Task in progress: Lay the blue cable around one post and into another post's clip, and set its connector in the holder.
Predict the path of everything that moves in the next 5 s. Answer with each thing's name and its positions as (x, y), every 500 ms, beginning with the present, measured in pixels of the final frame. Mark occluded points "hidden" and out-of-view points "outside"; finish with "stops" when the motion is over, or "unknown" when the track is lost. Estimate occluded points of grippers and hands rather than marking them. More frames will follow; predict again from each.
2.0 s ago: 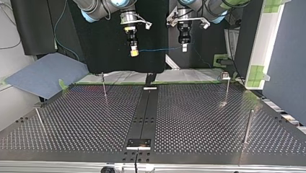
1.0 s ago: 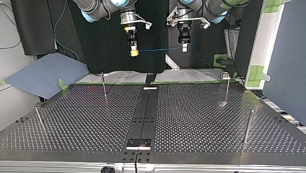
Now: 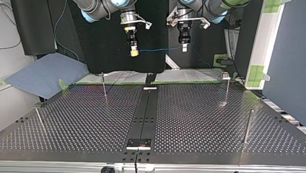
blue cable with connector: (176, 48) (176, 48) (177, 47) (177, 46) (175, 43) (173, 43) (172, 47) (173, 58) (176, 71) (186, 81) (196, 88)
robot's left gripper: (184, 50) (184, 50) (184, 50) (184, 50) (181, 44) (178, 42) (176, 49) (182, 58) (195, 72) (216, 81) (236, 88)
robot's right gripper: (134, 52) (134, 52) (135, 49) (136, 47) (136, 47) (136, 46) (134, 50) (128, 65) (126, 76) (131, 84) (140, 91)

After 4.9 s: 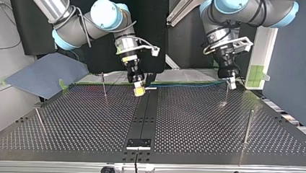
blue cable with connector: (195, 86) (202, 94) (209, 103) (215, 110) (215, 113) (216, 116) (215, 119) (209, 119) (203, 119) (201, 114) (197, 113)
robot's left gripper: (231, 87) (247, 94) (263, 105) (277, 123) (292, 132) (281, 131) (276, 132) (267, 129) (259, 124) (257, 121) (253, 120)
robot's right gripper: (139, 89) (146, 97) (151, 106) (155, 109) (158, 111) (153, 112) (143, 115) (136, 115) (131, 108) (130, 100) (126, 93)

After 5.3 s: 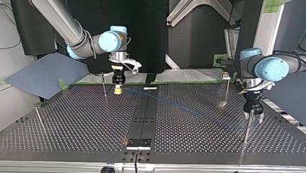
blue cable with connector: (194, 111) (187, 107) (184, 103) (182, 99) (181, 95) (180, 91) (181, 91) (182, 89) (183, 89) (185, 89) (186, 89)
robot's left gripper: (254, 119) (254, 119) (254, 119) (253, 119) (252, 119) (252, 119) (251, 118) (251, 118) (248, 114) (226, 107) (231, 95)
robot's right gripper: (119, 89) (104, 83) (94, 79) (88, 65) (81, 52) (75, 50) (78, 56) (78, 61) (83, 62) (88, 63) (89, 63)

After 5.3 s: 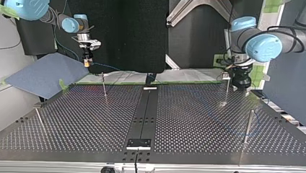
robot's left gripper: (241, 92) (261, 103) (275, 112) (275, 115) (262, 105) (259, 94) (261, 86) (261, 85) (260, 85) (252, 87) (221, 81)

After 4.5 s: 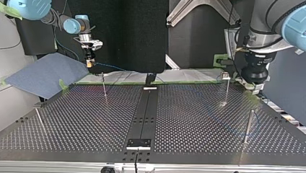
robot's left gripper: (252, 87) (221, 81) (200, 70) (181, 66) (164, 67) (148, 65) (137, 69) (143, 74) (142, 74) (145, 71) (145, 68)

